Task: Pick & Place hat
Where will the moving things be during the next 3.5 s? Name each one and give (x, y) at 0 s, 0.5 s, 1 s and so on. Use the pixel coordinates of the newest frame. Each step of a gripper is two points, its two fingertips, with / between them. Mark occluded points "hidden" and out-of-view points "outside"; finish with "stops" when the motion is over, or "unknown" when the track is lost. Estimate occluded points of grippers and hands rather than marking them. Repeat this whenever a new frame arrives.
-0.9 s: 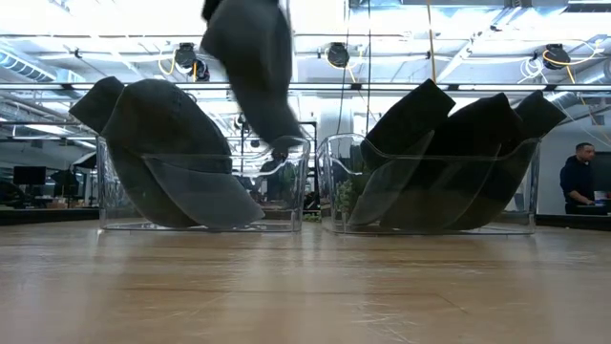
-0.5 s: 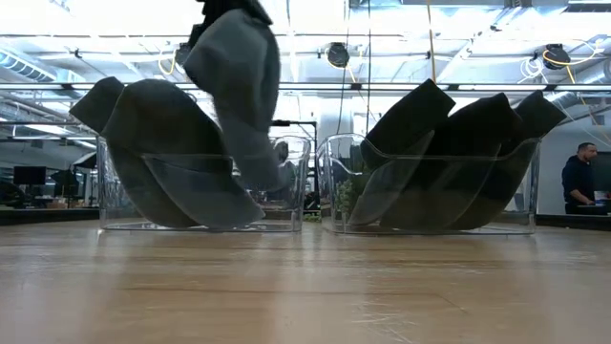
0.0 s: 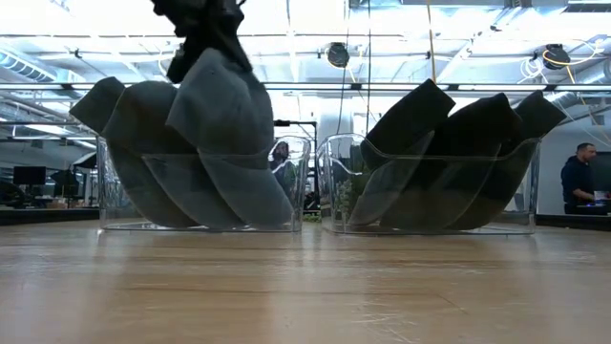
gray baseball cap: (231, 137) (237, 144) stops
robot's left gripper: (250, 74)/(251, 71) (245, 102)/(249, 95) (238, 55)/(251, 17) outside outside (155, 1)/outside (147, 40)/(124, 1) (155, 58)/(133, 23)
robot's right gripper: outside outside outside outside outside (470, 7)/(460, 25) (471, 37)/(464, 53) (462, 69)/(458, 82)

